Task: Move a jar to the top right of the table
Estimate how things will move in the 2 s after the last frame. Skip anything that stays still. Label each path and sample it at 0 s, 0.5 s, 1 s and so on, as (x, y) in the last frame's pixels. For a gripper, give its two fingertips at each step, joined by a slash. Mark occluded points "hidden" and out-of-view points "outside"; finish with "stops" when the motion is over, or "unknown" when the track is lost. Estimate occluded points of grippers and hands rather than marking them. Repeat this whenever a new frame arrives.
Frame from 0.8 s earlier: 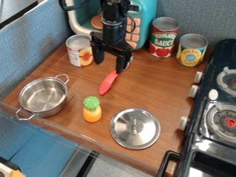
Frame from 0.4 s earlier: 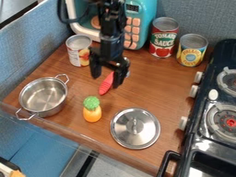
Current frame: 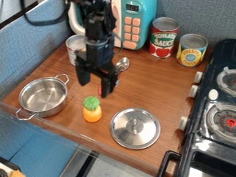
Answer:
orange toy pineapple with green top: (92, 109) (92, 109) (113, 100) (140, 89) (167, 78)
black robot gripper: (84, 85)/(104, 97) (84, 102)/(104, 115) (106, 97)/(124, 109) (133, 87)/(150, 97) (160, 76)/(176, 85)

